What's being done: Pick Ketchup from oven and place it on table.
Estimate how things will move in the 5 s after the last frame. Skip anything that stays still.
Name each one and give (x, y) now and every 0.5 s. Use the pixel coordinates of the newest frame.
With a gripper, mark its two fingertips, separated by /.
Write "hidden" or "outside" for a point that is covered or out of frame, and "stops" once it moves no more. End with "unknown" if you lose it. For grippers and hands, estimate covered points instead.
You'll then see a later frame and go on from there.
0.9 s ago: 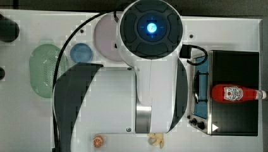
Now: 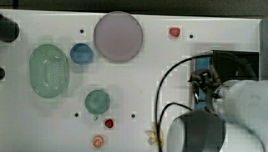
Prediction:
red ketchup bottle: (237, 93) (237, 93) (237, 93) (238, 94) (234, 87) (176, 55) (124, 50) (140, 74) (145, 80) stops
gripper: (211, 108)/(197, 82) (246, 105)/(241, 79) (247, 106)/(247, 84) (236, 105)/(236, 88) (235, 101)/(233, 85) (180, 57)/(170, 40) (124, 72)/(111, 61) (145, 93)/(137, 83) (151, 96)/(143, 84) (147, 90)/(136, 75) (163, 64)/(147, 37)

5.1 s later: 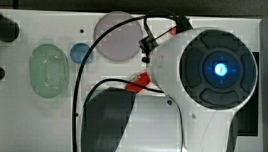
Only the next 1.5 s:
gripper: (165, 76)/(148, 49) (162, 88)/(146, 64) (159, 88)/(143, 64) (160, 87)/(144, 61)

